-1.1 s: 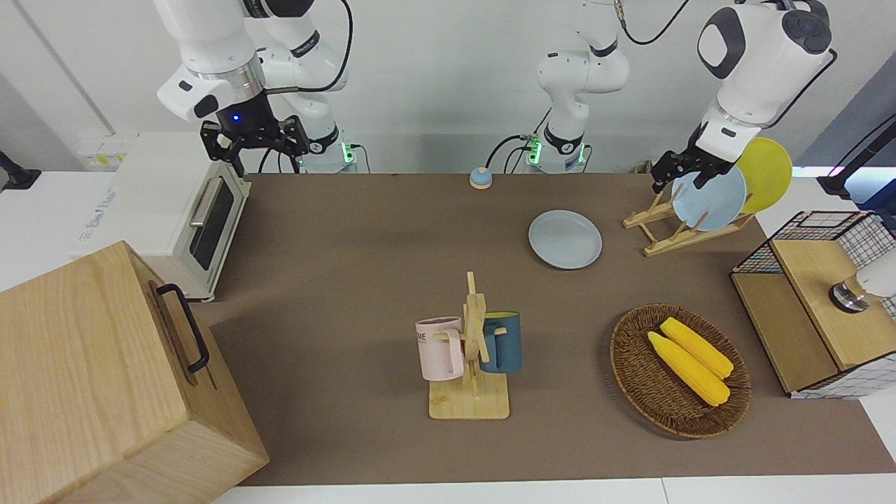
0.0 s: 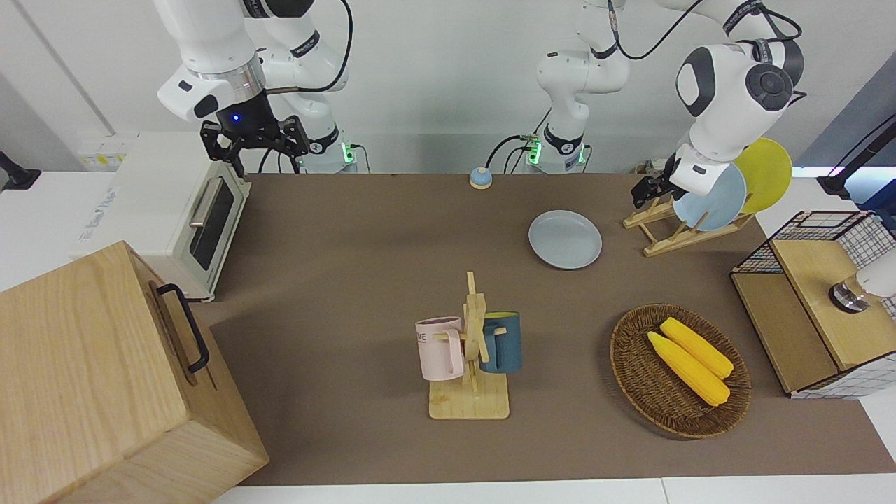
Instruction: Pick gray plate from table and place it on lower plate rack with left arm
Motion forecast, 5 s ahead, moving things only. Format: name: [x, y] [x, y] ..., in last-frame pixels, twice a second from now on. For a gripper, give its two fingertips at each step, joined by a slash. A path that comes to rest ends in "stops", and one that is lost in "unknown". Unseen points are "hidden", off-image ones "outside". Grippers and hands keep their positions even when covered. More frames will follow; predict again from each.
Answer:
gray plate: [566, 239] [566, 239] [566, 239] [565, 240] [565, 240] [564, 241] [568, 245] [593, 235] [617, 225] [649, 206] [673, 202]
robot's left gripper: [637, 205]/[672, 198] [620, 210]/[653, 203] [595, 224]/[625, 217] [581, 238]/[610, 230] [584, 241]/[601, 237] [593, 239]/[595, 238] [599, 235]/[599, 235] [614, 226]/[615, 226] [647, 212]/[647, 212] [685, 186]/[685, 186] [708, 176]/[708, 176]

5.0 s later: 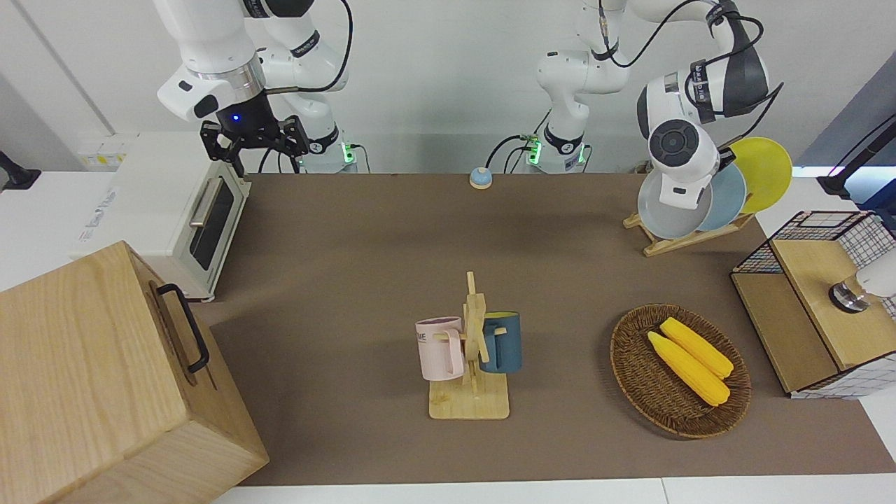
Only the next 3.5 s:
robot's left gripper: [708, 176]/[708, 176] [708, 181]/[709, 181] [695, 185]/[695, 184] [684, 191]/[694, 184] [645, 206]/[681, 186] [625, 213]/[662, 200] [638, 198]/[675, 189] [643, 188]/[683, 184]

